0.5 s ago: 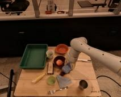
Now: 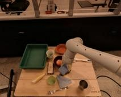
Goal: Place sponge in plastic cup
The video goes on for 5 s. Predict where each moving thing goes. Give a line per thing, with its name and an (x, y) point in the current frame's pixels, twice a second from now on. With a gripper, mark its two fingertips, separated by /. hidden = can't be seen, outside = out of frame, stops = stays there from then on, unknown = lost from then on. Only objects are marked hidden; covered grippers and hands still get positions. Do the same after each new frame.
blue sponge: (64, 69) (60, 72) (57, 74) (52, 78) (52, 79) (51, 79) (50, 79) (51, 79) stops
robot's right gripper: (65, 69)/(63, 68) (60, 71)/(59, 70) (57, 73)/(56, 73) (53, 77)/(52, 76) (52, 78)/(51, 78) (55, 80)/(48, 77) (58, 81)/(44, 76) (58, 81)/(44, 76) (58, 80)/(44, 75) stops

